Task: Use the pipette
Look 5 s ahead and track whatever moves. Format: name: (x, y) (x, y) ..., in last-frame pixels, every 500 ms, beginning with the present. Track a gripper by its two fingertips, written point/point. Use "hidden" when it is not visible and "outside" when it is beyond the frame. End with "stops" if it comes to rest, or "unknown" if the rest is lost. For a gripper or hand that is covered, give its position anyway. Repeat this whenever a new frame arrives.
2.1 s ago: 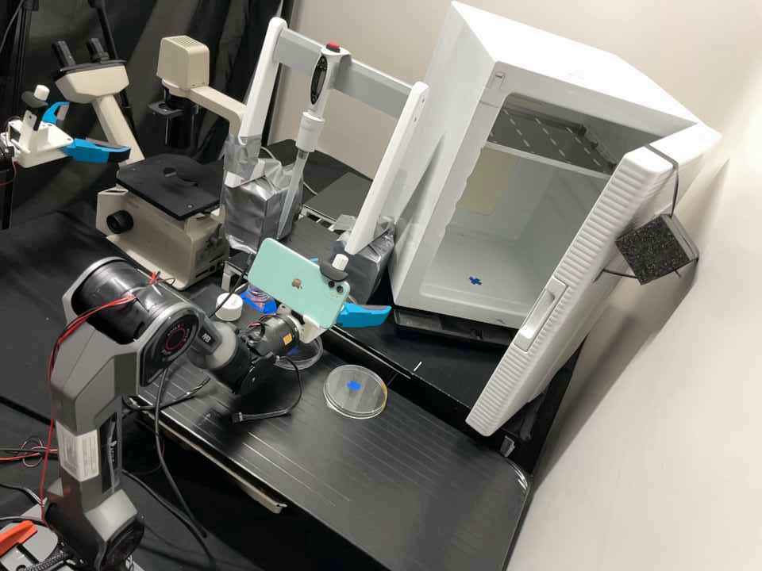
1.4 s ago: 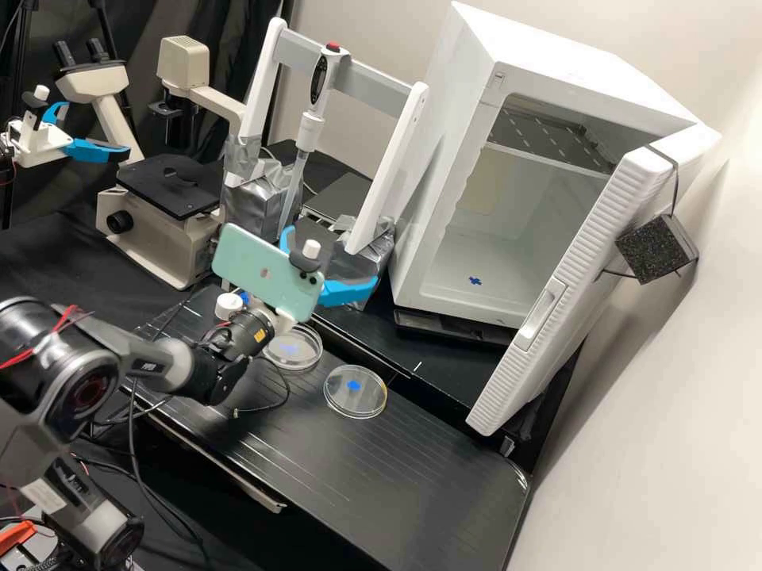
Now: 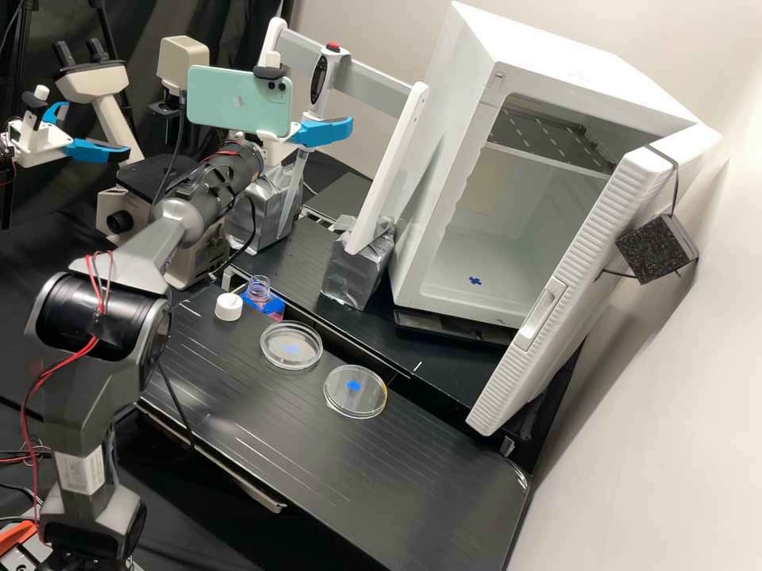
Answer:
white pipette with red button: (310, 132) (310, 132) (310, 132) (310, 132) (313, 134) (313, 134) (311, 134) (310, 131) (332, 117) (328, 121) (310, 141)
robot's right gripper: (346, 123)/(266, 104) (333, 119)/(316, 114) (335, 123)/(318, 118) (338, 124)/(321, 119) (337, 126)/(320, 121) (333, 128)/(316, 124) (330, 128)/(313, 122) (329, 127)/(312, 121) (362, 114)/(345, 107) (349, 107)/(331, 98) (321, 129)/(302, 120)

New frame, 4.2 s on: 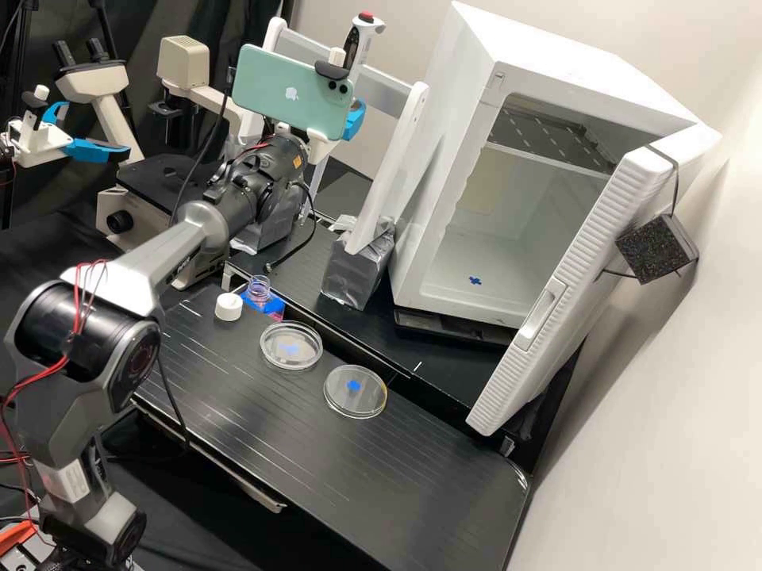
white pipette with red button: (338, 109) (321, 129) (303, 149) (289, 167) (287, 185) (274, 209) (269, 225) (270, 225) (279, 205) (265, 180) (298, 172)
robot's right gripper: (361, 105)/(342, 97) (343, 113)/(324, 103) (310, 137)/(291, 128) (311, 167)/(293, 159) (310, 179)/(293, 171) (291, 211)/(274, 203) (288, 227)/(272, 220) (290, 223)/(274, 215) (301, 200)/(284, 192) (287, 175)/(268, 168) (320, 171)/(300, 163)

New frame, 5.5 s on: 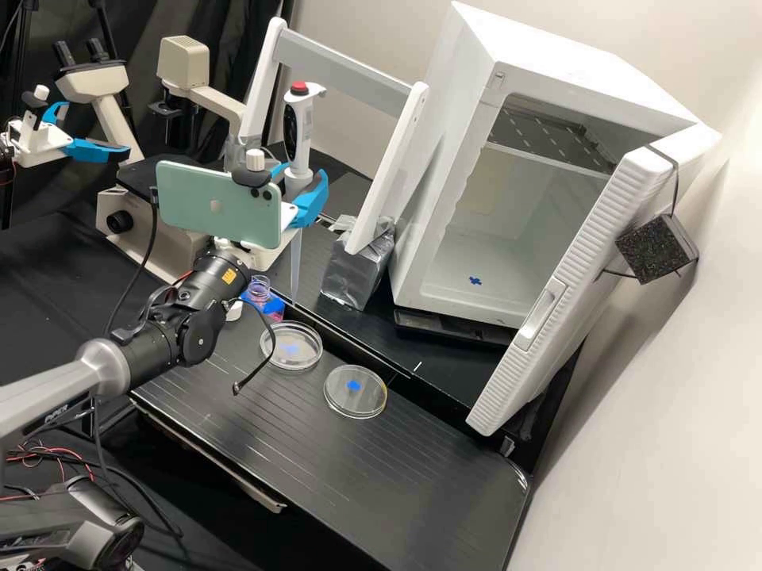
white pipette with red button: (298, 183) (301, 194) (302, 202) (304, 203) (314, 180) (319, 129) (319, 93) (301, 113) (305, 111) (317, 114) (315, 126)
robot's right gripper: (321, 179)/(301, 173) (327, 195)/(308, 190) (327, 195)/(308, 190) (330, 195)/(310, 191) (334, 192)/(314, 188) (347, 134)/(327, 129) (346, 76)/(326, 72) (331, 122)/(312, 118) (325, 109)/(306, 105) (338, 99)/(319, 94) (334, 116)/(315, 112)

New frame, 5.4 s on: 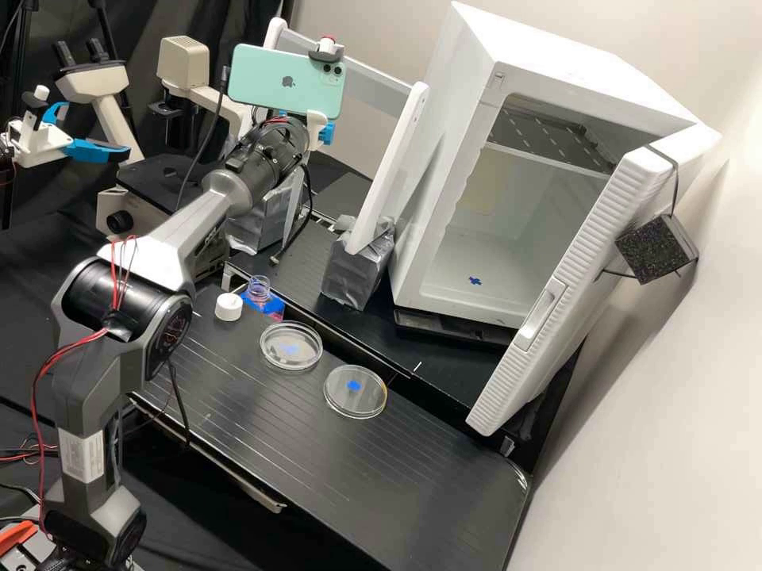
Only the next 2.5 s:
robot's right gripper: (327, 124)/(309, 119) (360, 138)/(278, 113) (361, 145)/(280, 119) (365, 149)/(281, 116) (347, 223)/(258, 180) (360, 284)/(278, 226)

